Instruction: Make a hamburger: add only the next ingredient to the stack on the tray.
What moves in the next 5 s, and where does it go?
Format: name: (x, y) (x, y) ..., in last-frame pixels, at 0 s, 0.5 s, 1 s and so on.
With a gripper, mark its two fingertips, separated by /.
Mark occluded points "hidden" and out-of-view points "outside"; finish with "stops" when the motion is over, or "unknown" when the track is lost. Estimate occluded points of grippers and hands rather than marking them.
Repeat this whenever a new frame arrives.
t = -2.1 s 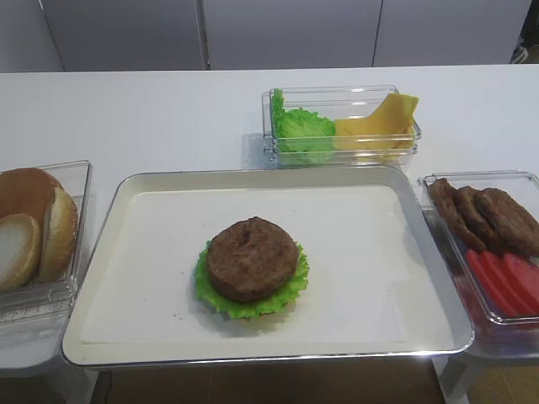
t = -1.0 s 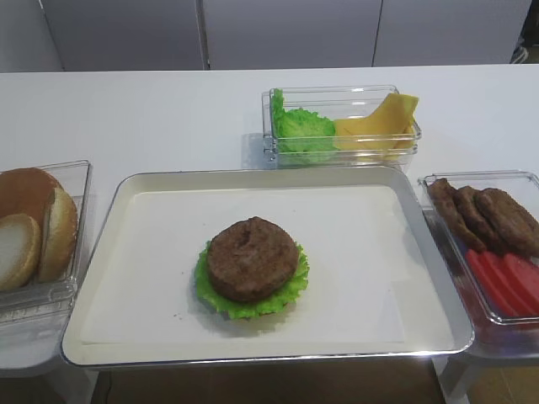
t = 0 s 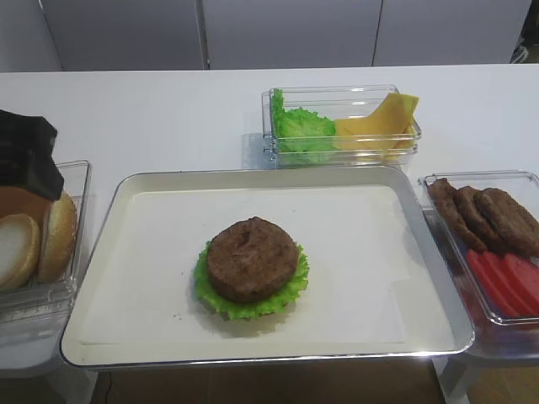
sesame top bun: (57, 234) (57, 234) (57, 234) (57, 234) (56, 235) (55, 237) (50, 238) (48, 235) (42, 222) (52, 192) (64, 159)
robot's left gripper: outside/(56, 187) (28, 203)/(86, 199) (31, 209)/(87, 207) (46, 205)/(82, 203) (46, 215)/(90, 214) (55, 215)/(81, 214) (52, 216)/(72, 216) (49, 213)/(69, 213) (45, 204)/(65, 204) (29, 168)/(50, 167) (51, 135)/(72, 132)

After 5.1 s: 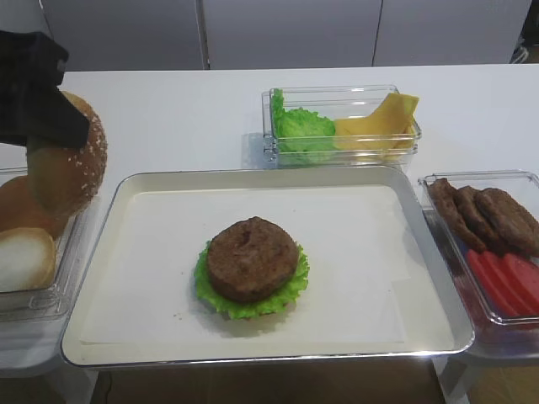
sesame top bun: (67, 154) (103, 166) (140, 177) (179, 162) (225, 168) (227, 204) (241, 226) (250, 232) (249, 238) (248, 245) (246, 249)
robot's left gripper: (62, 136)/(83, 133) (134, 192)/(150, 191) (132, 165)/(145, 158) (172, 147)/(183, 136) (213, 153)/(219, 141) (216, 198)/(222, 185) (231, 207)/(235, 193) (236, 224)/(241, 211) (238, 229)/(242, 216) (234, 239)/(245, 208) (232, 243)/(246, 204)

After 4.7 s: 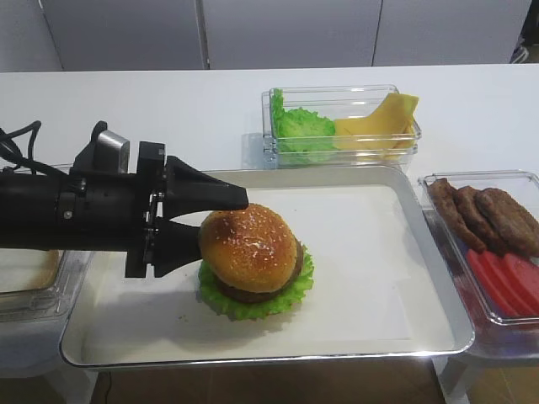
sesame top bun: (248, 247) (245, 250) (243, 252) (241, 253) (237, 253) (225, 254) (211, 250) stops
brown meat patty: (256, 261) (256, 261) (256, 261) (256, 261) (252, 261) (240, 259) (229, 255) (226, 253) stops
green lettuce leaf: (256, 277) (256, 277) (256, 277) (256, 277) (252, 277) (240, 275) (228, 271) (225, 269) stops
white paper liner: (253, 264) (253, 264) (253, 264) (252, 264) (249, 264) (237, 264) (224, 260) (221, 258) stops
robot's left gripper: (233, 241)/(245, 205) (232, 242)/(246, 204) (227, 250)/(244, 214) (222, 252)/(241, 218) (219, 253)/(239, 220) (206, 254)/(230, 224) (193, 245)/(221, 222) (187, 241)/(216, 218) (188, 241)/(217, 219) (185, 238)/(215, 216) (190, 240)/(218, 217)

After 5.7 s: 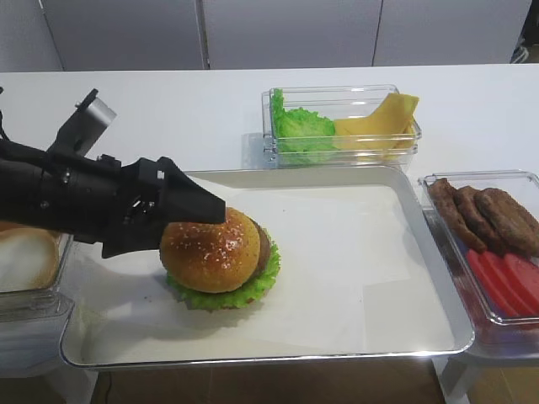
sesame top bun: (210, 250) (209, 253) (221, 256) (226, 257) stops
robot's left gripper: (184, 237)/(220, 215) (168, 240)/(209, 221) (185, 239)/(227, 221) (191, 228)/(232, 204) (188, 200)/(229, 179) (109, 192)/(159, 193) outside outside outside stops

